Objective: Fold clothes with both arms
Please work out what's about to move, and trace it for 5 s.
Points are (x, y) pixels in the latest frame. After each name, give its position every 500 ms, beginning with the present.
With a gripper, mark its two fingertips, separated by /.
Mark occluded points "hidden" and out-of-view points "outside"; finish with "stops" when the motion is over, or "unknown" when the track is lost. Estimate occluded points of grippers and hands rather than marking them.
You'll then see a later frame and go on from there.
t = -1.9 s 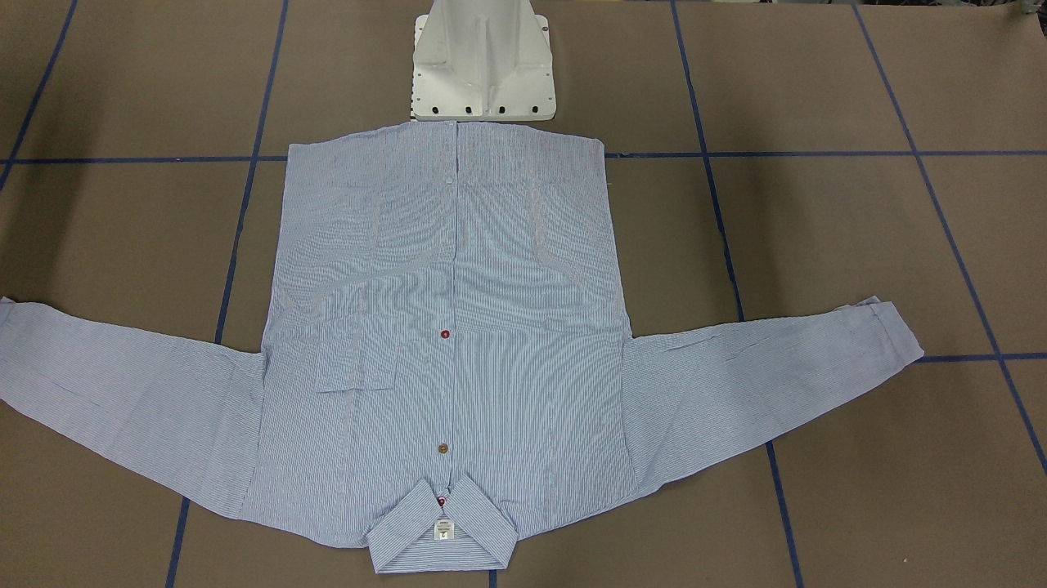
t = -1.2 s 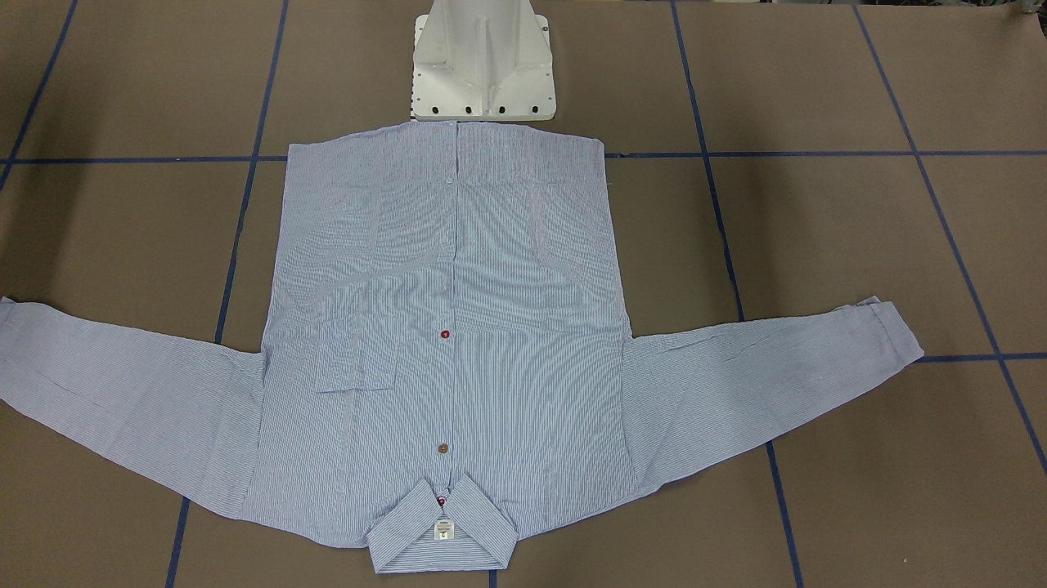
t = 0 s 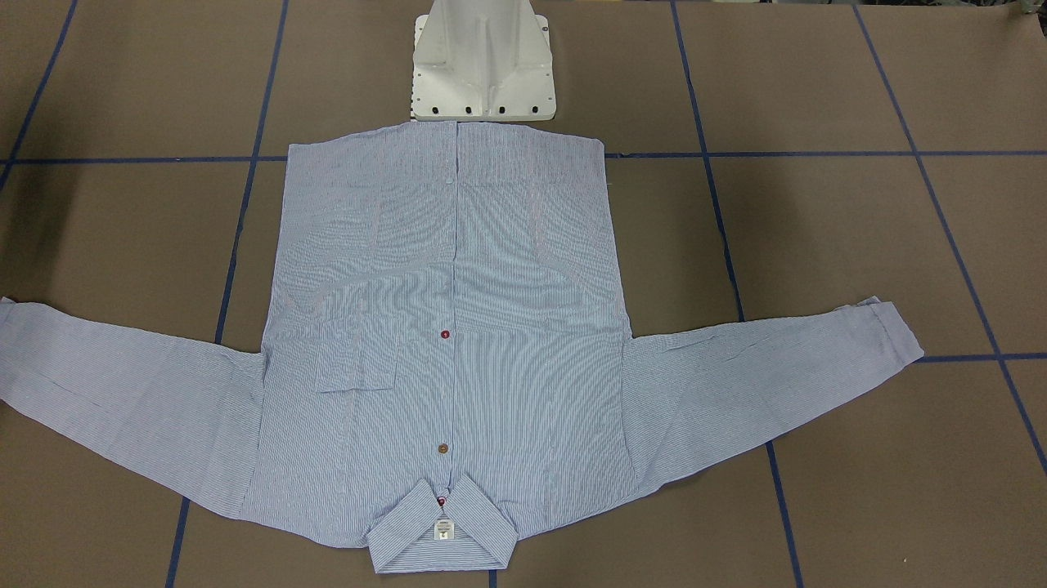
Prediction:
light blue striped shirt: (448, 353) (448, 353) (448, 353) (448, 353) (448, 353) (448, 353) (448, 353) (447, 352) (447, 351) (460, 351) (472, 350)
robot's right gripper: outside outside outside (6, 309)/outside (5, 311)/outside (9, 311)/outside (19, 310)/outside (16, 309)/outside (5, 307)/(1, 308) (7, 301)/(3, 302) (43, 310)/(40, 311)

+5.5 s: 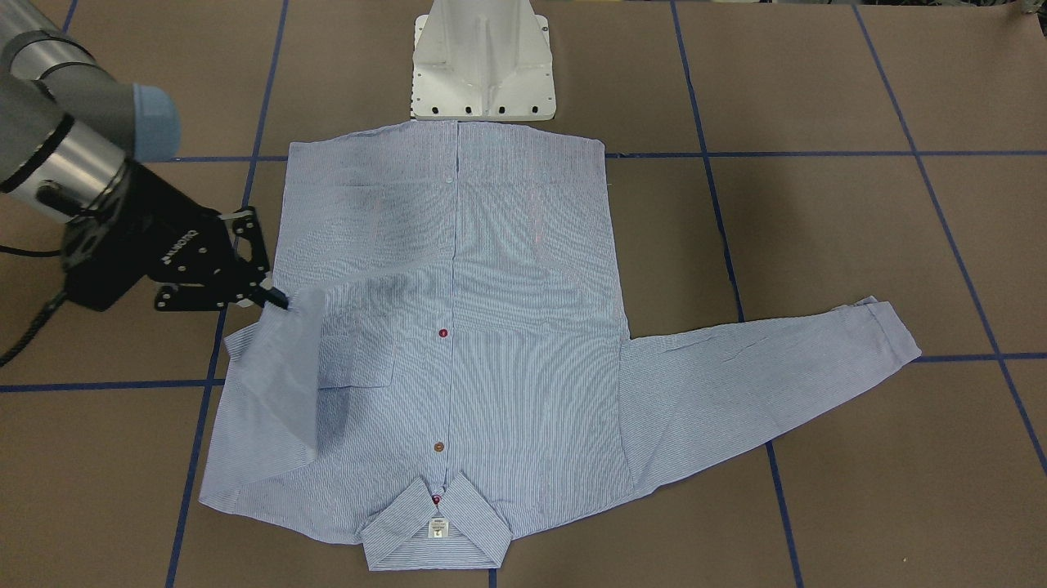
robot's left gripper: outside outside outside outside outside outside outside/(1011, 290) (964, 297)/(919, 308) (906, 307)/(871, 320) (899, 312)/(872, 322) (893, 315)/(876, 321)
robot's right gripper: (248, 311)/(245, 314) (413, 310)/(410, 313) (458, 343)/(455, 345) (495, 366)/(488, 372) (551, 342)/(510, 371) (551, 330)/(494, 362) (447, 293)/(376, 313) (334, 261)/(255, 271) (305, 246)/(225, 255) stops

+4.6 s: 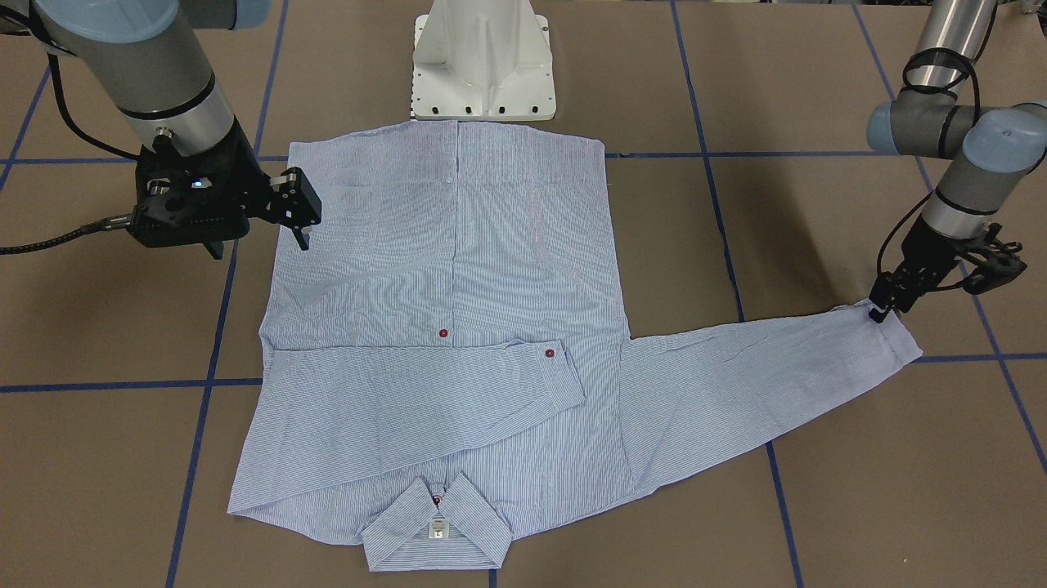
light blue striped shirt: (492, 348) (494, 348) (496, 348) (497, 348) (482, 348) (466, 348) (457, 347) (449, 345) stops
robot's left gripper: (899, 312)/(873, 322) (892, 316)/(877, 321) (876, 315)/(876, 315) (883, 299)/(882, 299) (828, 313)/(828, 314) (682, 312)/(681, 313) (557, 286)/(557, 287) (523, 269)/(522, 270) (500, 270)/(499, 270) (467, 332)/(466, 332) (424, 318)/(424, 318)
robot's right gripper: (303, 246)/(224, 255) (301, 247)/(222, 255) (296, 248)/(217, 256) (262, 241)/(184, 246) (197, 242)/(118, 247) (132, 236)/(50, 244) (122, 235)/(41, 243) stops

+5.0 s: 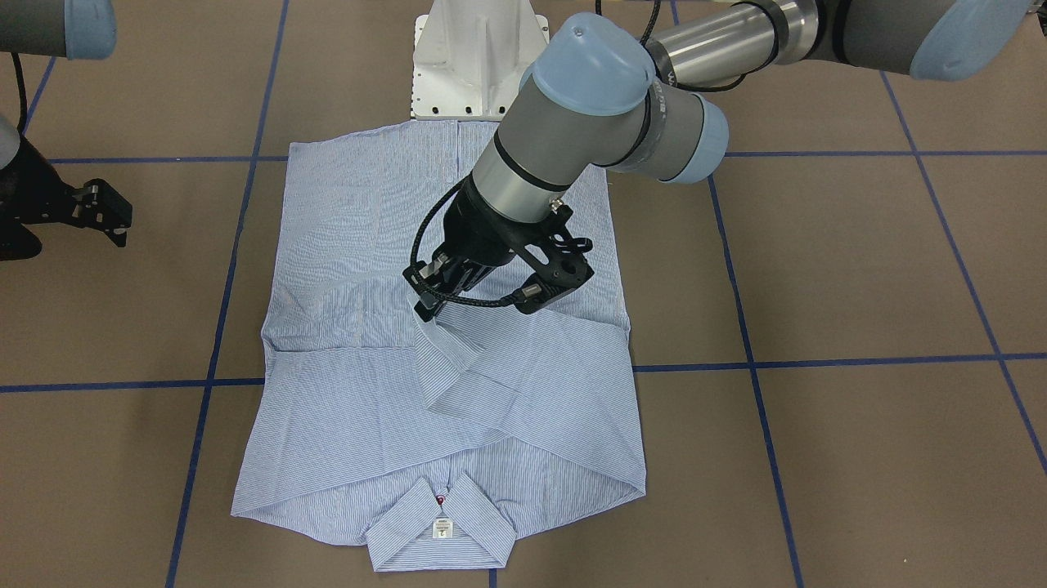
robot's left gripper: (426, 319)/(425, 319) (413, 310)/(412, 310) (404, 306)/(403, 306) (395, 304)/(394, 304) (374, 307)/(374, 307) (351, 285)/(340, 282) (360, 259)/(307, 231) (405, 304)/(341, 279) (532, 428)/(463, 424) (634, 493)/(568, 504) (662, 499)/(601, 513)
robot's right gripper: (121, 241)/(39, 248) (120, 245)/(39, 252) (120, 245)/(39, 252) (120, 246)/(39, 253) (120, 246)/(39, 253) (121, 246)/(40, 253) (122, 247)/(41, 254) (133, 250)/(52, 262) (142, 247)/(62, 262) stops

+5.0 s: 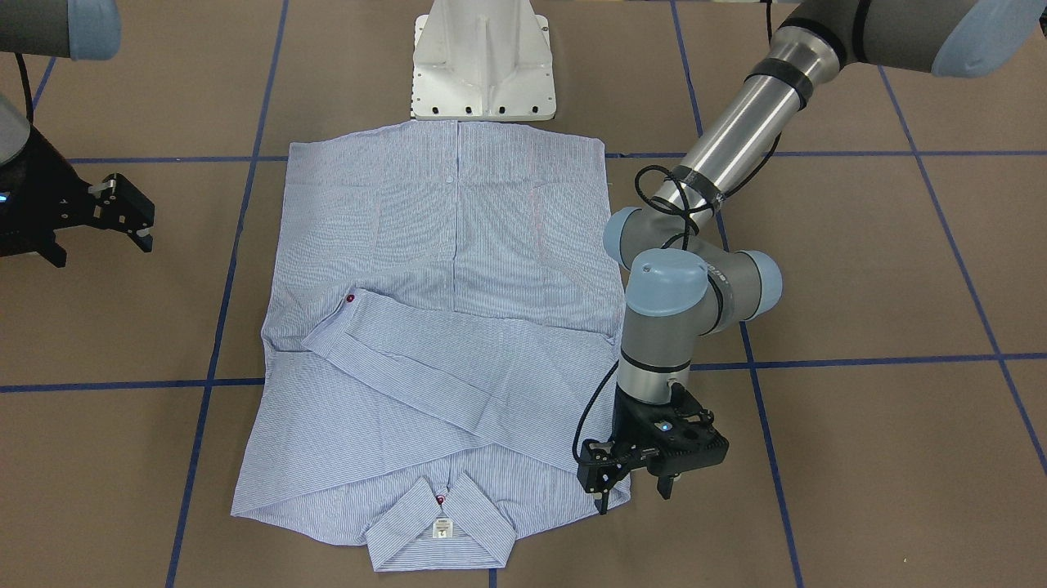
robot's left gripper: (662, 500)/(601, 513) (635, 480)/(582, 490) (642, 488)/(600, 497) (635, 498)/(634, 498) (647, 502)/(647, 502) (668, 508)/(668, 508) (678, 511)/(660, 514) (699, 454)/(646, 459) (702, 350)/(640, 349) (697, 307)/(636, 302) (689, 301)/(629, 296)
robot's right gripper: (146, 248)/(66, 262) (147, 248)/(66, 262) (146, 248)/(66, 262) (144, 249)/(63, 263) (142, 249)/(61, 263) (140, 250)/(59, 263) (143, 247)/(63, 261) (150, 220)/(75, 234) (170, 193)/(105, 208) (246, 181)/(190, 195) (292, 163)/(239, 178)

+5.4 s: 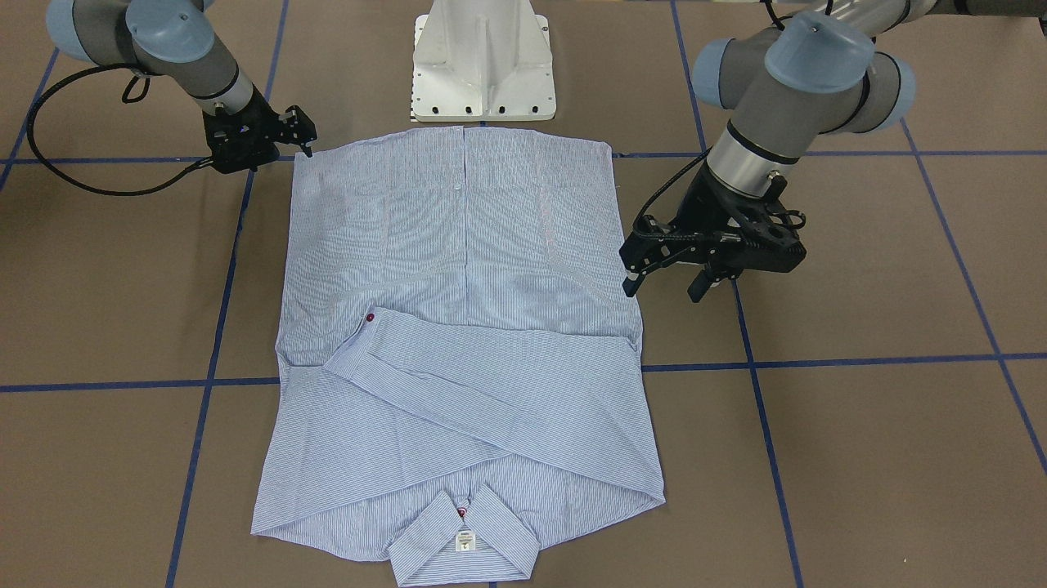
robot's left gripper: (688, 301)/(628, 295) (690, 301)/(630, 296) (691, 301)/(631, 296) (692, 302)/(633, 297) (693, 303)/(634, 298) (694, 304)/(634, 299) (706, 298)/(649, 295) (682, 217)/(632, 215) (625, 163)/(582, 166) (616, 150)/(578, 155) (621, 150)/(586, 156)
robot's right gripper: (308, 156)/(258, 169) (327, 148)/(282, 159) (321, 151)/(283, 160) (314, 154)/(289, 160) (313, 154)/(292, 159) (305, 155)/(304, 155) (308, 151)/(308, 152) (317, 149)/(317, 149) (328, 148)/(328, 148) stops

